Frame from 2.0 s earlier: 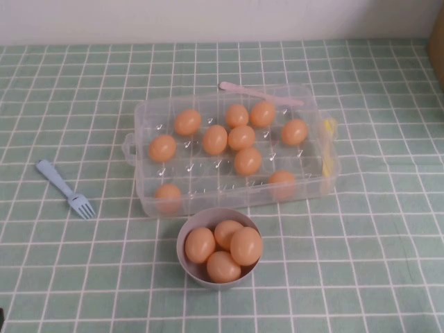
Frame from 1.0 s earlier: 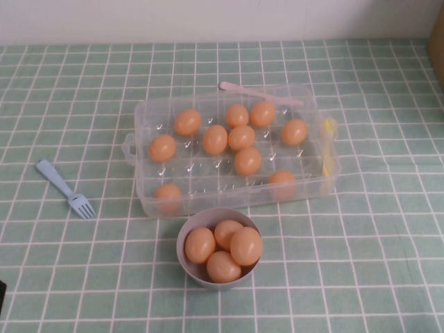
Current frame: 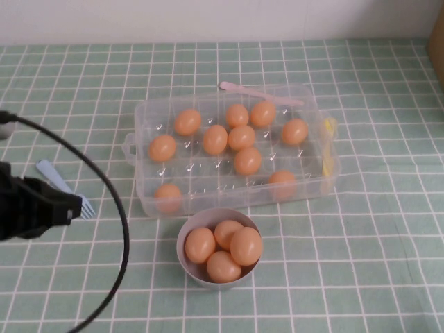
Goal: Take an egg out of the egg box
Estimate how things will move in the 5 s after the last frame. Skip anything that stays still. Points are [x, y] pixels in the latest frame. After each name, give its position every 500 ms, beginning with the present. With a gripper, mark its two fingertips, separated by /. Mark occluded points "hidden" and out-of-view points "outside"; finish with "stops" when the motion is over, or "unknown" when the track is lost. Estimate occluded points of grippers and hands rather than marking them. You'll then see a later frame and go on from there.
brown egg: [162, 148] [162, 148] [162, 148] [162, 148] [162, 148] [162, 148] [162, 148] [162, 149] [160, 145] [162, 135] [193, 178]
robot's left gripper: [74, 207]/[74, 207] [158, 150]/[158, 150] [166, 128]/[166, 128] [166, 141]/[171, 145] [157, 127]/[181, 147] [153, 133]/[176, 154] [156, 137]/[178, 157] [159, 142]/[176, 157] [159, 143]/[173, 156] [150, 113]/[166, 127] [196, 177]/[214, 194]

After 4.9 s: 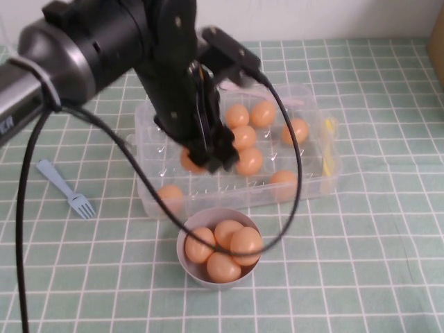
brown egg: [196, 157] [188, 235] [205, 223] [208, 223] [207, 221] [207, 218] stops
robot's left gripper: [193, 146]/[211, 163] [186, 227]/[204, 244] [203, 214]/[221, 230] [207, 213]/[225, 229] [204, 207]/[229, 230] [199, 180]/[225, 204] [164, 178]/[164, 178] [110, 229]/[111, 229] [104, 184]/[104, 184] outside outside

